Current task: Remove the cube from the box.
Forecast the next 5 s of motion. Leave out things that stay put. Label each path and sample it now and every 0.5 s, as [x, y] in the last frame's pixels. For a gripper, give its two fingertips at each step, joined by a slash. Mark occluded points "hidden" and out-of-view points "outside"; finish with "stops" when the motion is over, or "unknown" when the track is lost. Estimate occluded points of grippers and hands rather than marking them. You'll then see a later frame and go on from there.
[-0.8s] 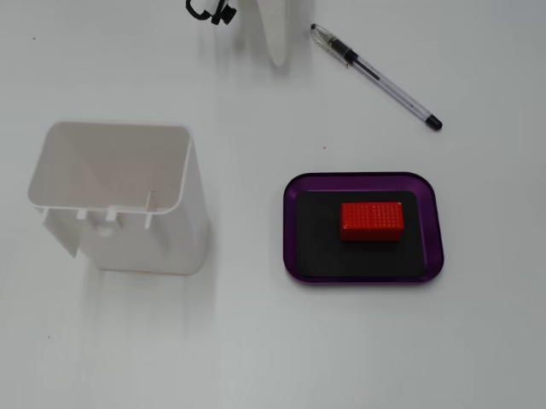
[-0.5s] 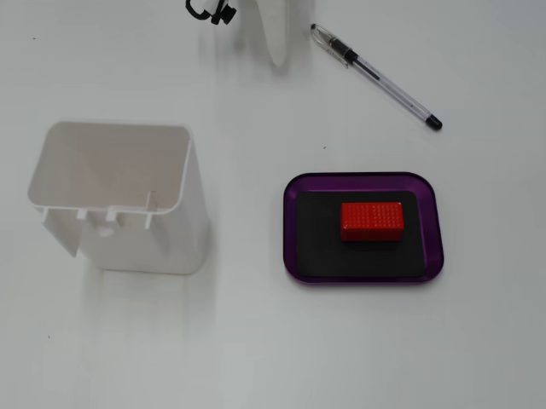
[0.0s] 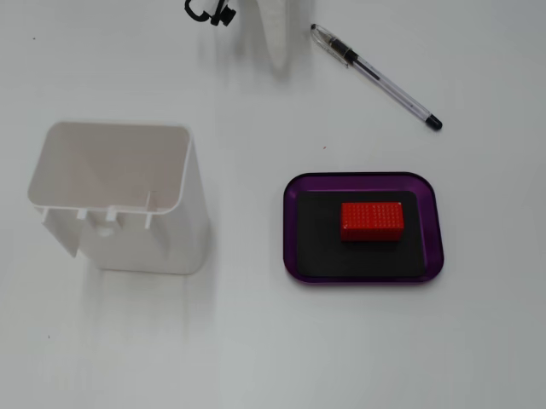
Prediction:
red block: [372, 222] [372, 222] [372, 222] [372, 222] [372, 210] [375, 127] [368, 63] [315, 88] [293, 101] stops
white robot gripper: [280, 69]/[280, 65] [277, 27]/[277, 24] [338, 166]/[335, 136] [371, 259]/[368, 204] [368, 233]/[368, 201] [371, 154]/[370, 122] [366, 92]/[363, 61] [314, 112]/[312, 82] [291, 129]/[289, 91] [288, 117]/[285, 82] [282, 89]/[280, 67]

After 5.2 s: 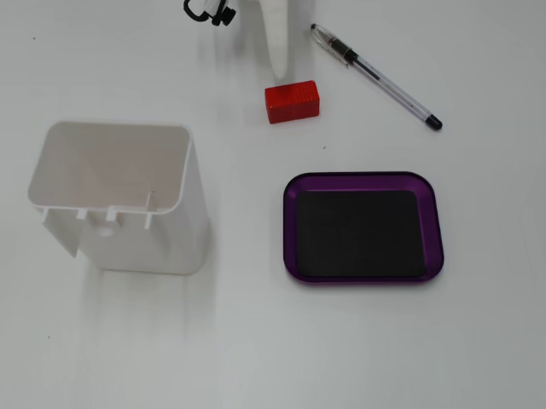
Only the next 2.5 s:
white robot gripper: [280, 78]/[278, 61] [276, 67]/[276, 61] stops

